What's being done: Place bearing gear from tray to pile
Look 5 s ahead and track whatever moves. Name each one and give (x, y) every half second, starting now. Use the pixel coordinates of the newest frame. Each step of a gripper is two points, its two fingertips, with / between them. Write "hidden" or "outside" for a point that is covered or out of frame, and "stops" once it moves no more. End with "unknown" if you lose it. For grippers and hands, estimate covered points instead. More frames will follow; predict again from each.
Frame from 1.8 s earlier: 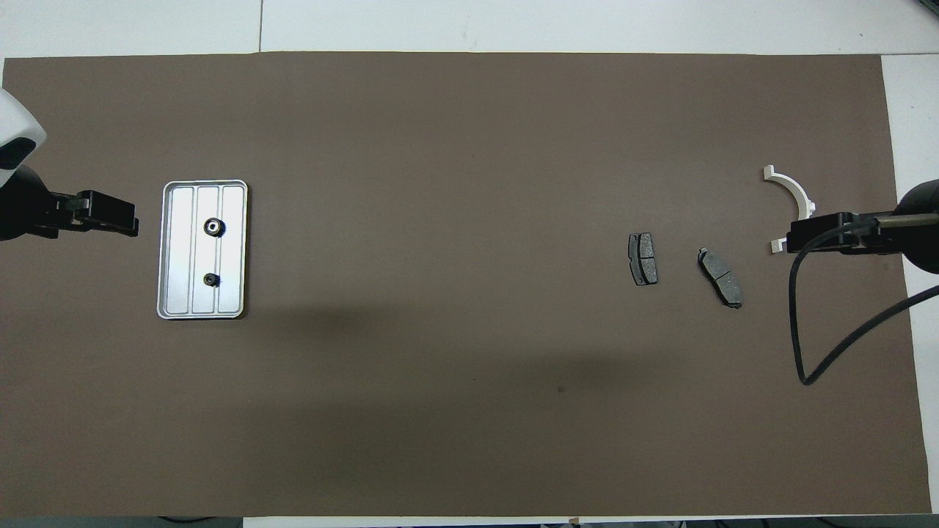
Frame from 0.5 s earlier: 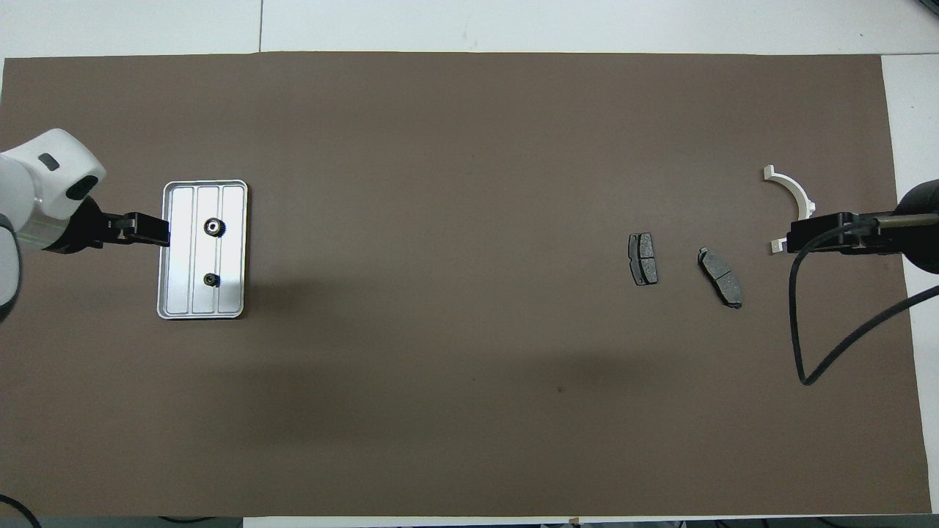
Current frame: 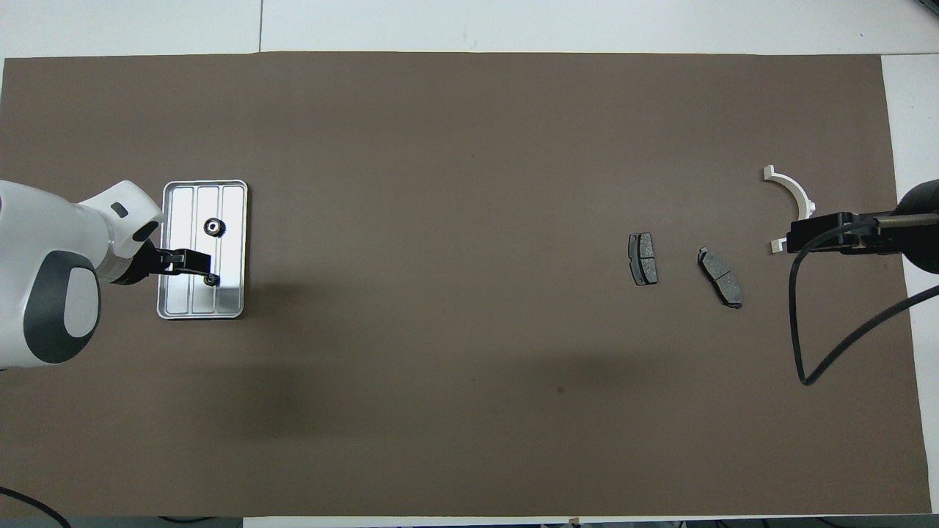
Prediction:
small black bearing gear: (211, 279) (211, 279) hidden hidden hidden (213, 282) (206, 243) (323, 221) (433, 223) hidden hidden
robot's left gripper: (201, 266)/(145, 268) (212, 277)/(158, 278) (228, 278)/(176, 277) (229, 281)/(178, 281) (230, 284)/(184, 284) (217, 283)/(205, 282) (199, 253)/(185, 253) (317, 202)/(303, 203) (436, 236)/(423, 237) (442, 234)/(430, 236) (448, 246)/(436, 247)
robot's right gripper: (879, 244)/(794, 242) (879, 244)/(794, 242) (879, 244)/(794, 242) (879, 244)/(794, 242) (879, 244)/(794, 242) (866, 244)/(783, 243) (838, 237)/(760, 237) (833, 240)/(756, 239) (768, 267)/(702, 250) stops

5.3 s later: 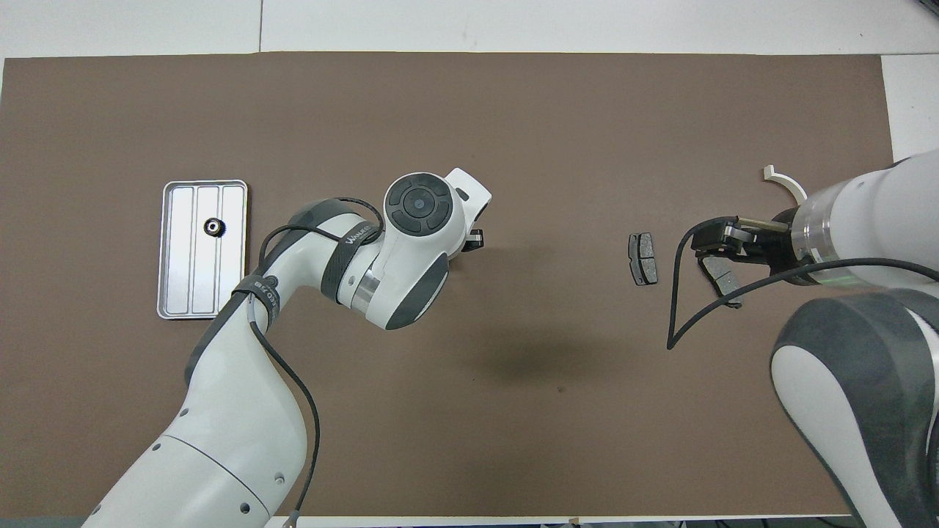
robot's left gripper: (449, 246)/(436, 247) (451, 241)/(418, 244) (311, 188)/(251, 192) (142, 209)/(77, 209) (182, 239)/(126, 237) (218, 236)/(166, 235) (238, 232)/(188, 231) (239, 229)/(189, 229) (232, 226)/(182, 227) (235, 225)/(188, 225) (224, 221)/(204, 221)
robot's right gripper: (771, 268)/(702, 249) (772, 269)/(701, 249) (768, 269)/(696, 251) (651, 270)/(589, 247) (536, 265)/(484, 239) (479, 252)/(433, 227) (464, 246)/(419, 224) (465, 248)/(420, 228) (460, 249)/(419, 232) (467, 247)/(429, 232) (465, 253)/(428, 239)

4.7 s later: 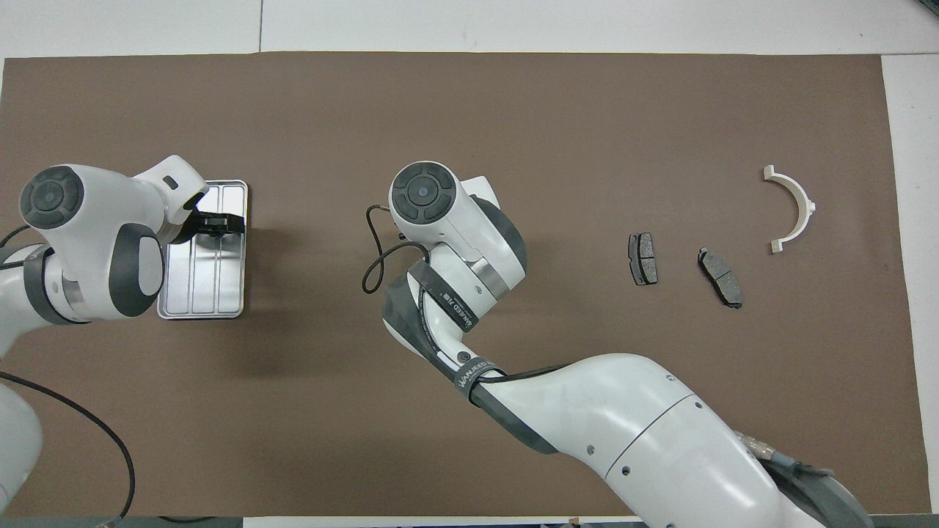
larger black bearing gear with silver centre: hidden (216, 227) (173, 196) (175, 191) (271, 187) (396, 204) (467, 214) hidden hidden hidden (453, 233)
robot's left gripper: (234, 225)/(192, 225) (223, 221)/(205, 221) (182, 192)/(162, 193) (179, 186)/(159, 187) (265, 181)/(245, 182) (422, 211)/(401, 213) (453, 215)/(434, 217) (463, 231)/(445, 233) (462, 227)/(443, 229) (462, 225)/(433, 226) (405, 177)/(351, 183)
robot's right gripper: (464, 249)/(426, 234) (464, 254)/(432, 241) (458, 249)/(444, 243) (463, 248)/(451, 243) (634, 175)/(618, 175) (724, 164)/(710, 166) (707, 168)/(694, 170) (706, 168)/(693, 170) (717, 165)/(678, 170) (722, 159)/(669, 168) (665, 183)/(609, 180)

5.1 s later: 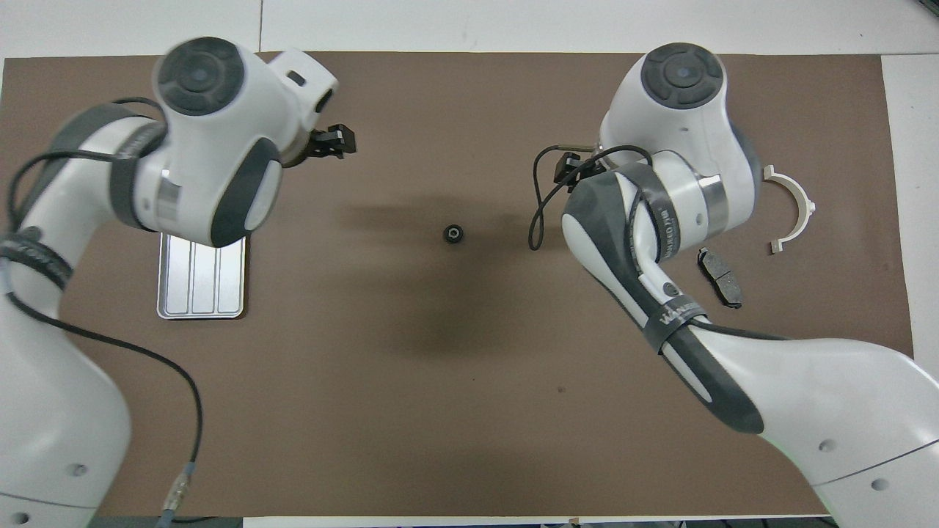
robot's left gripper: (338, 151)/(279, 159) (107, 138)/(37, 151) outside outside outside (34, 219)/outside (87, 234)/(5, 244) (122, 243)/(43, 250) (138, 237)/(59, 242) stops
robot's right gripper: (629, 196)/(573, 187) (500, 252)/(449, 232) (480, 254)/(434, 234) (479, 252)/(434, 233) (475, 243)/(443, 230) (469, 238)/(452, 231) (518, 214)/(499, 209) (671, 153)/(651, 155) (657, 167)/(639, 169) (666, 167)/(631, 171) (677, 163)/(627, 169)

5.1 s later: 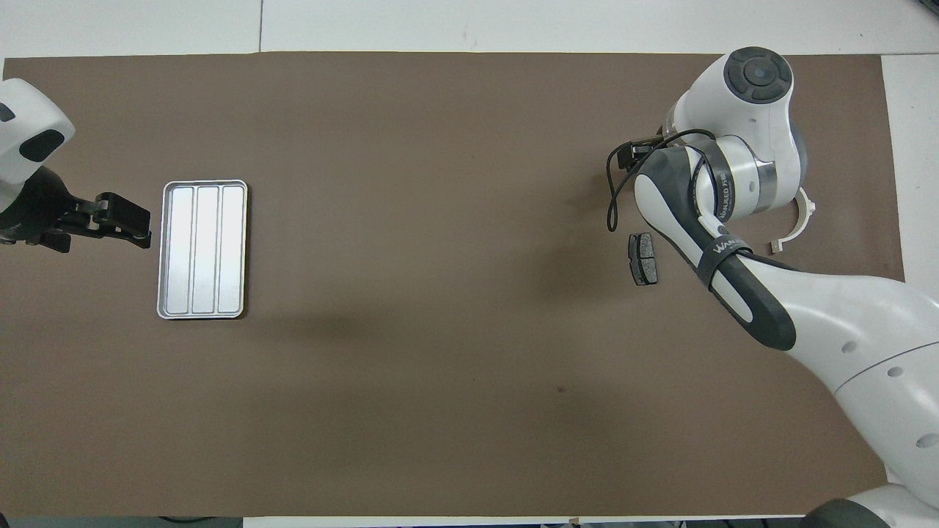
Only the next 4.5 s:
robot's left gripper: (142, 238)/(65, 243) (141, 239)/(65, 244) (141, 239)/(65, 243) (147, 234)/(71, 238) (146, 221)/(70, 226) (146, 216)/(70, 220) (147, 216)/(72, 220) (148, 216)/(72, 220) (158, 218)/(82, 220) (158, 218)/(83, 220)
robot's right gripper: (680, 161)/(630, 166) (711, 148)/(657, 153) (761, 172)/(695, 174) (831, 240)/(750, 239) (860, 269)/(773, 266) (863, 268)/(776, 265) (865, 267)/(777, 264) (870, 264)/(781, 260) stops

